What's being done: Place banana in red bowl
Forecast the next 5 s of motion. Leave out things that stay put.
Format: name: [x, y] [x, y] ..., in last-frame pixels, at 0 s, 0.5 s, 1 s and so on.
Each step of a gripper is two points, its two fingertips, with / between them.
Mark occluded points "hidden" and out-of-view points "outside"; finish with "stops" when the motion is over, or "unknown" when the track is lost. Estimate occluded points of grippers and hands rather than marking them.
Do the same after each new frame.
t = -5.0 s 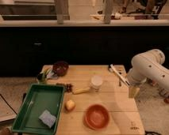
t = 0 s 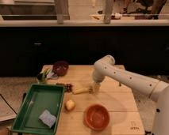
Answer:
robot's right gripper: [95, 92]/[94, 77] [95, 92]/[92, 76] [93, 92]/[90, 77] [90, 94]/[86, 79] [87, 96]/[82, 82] [86, 97]/[81, 83] [87, 97]/[81, 84] [86, 98]/[80, 85] [86, 98]/[80, 87] [84, 95]/[82, 90] [84, 93]/[84, 91]

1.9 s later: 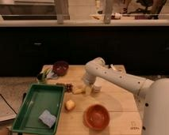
yellow banana: [82, 91] [82, 91] [82, 91] [82, 91] [82, 91] [82, 91] [82, 91] [84, 93] [85, 95] [86, 97] [88, 99]
robot's right gripper: [87, 96]/[82, 81] [86, 97]/[81, 83] [87, 97]/[81, 84] [86, 98]/[80, 84] [86, 99]/[80, 86] [85, 96]/[82, 90] [84, 93]/[84, 91] [85, 91]/[84, 90] [86, 91]/[85, 90] [87, 92]/[86, 91] [91, 95]/[90, 93]

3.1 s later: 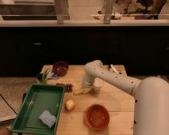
yellow banana: [82, 91] [84, 93] [85, 95] [87, 98] [88, 100] [90, 102] [91, 104] [92, 106] [94, 108] [95, 110] [97, 112]
robot's right gripper: [84, 93]/[84, 91] [85, 91]/[85, 90] [86, 91]/[85, 90] [87, 92]/[86, 91] [92, 96]/[91, 94] [94, 99]/[93, 98] [96, 104]/[95, 102] [98, 108]/[97, 106] [99, 110]/[98, 108] [100, 112]/[99, 110] [100, 112]/[99, 110]

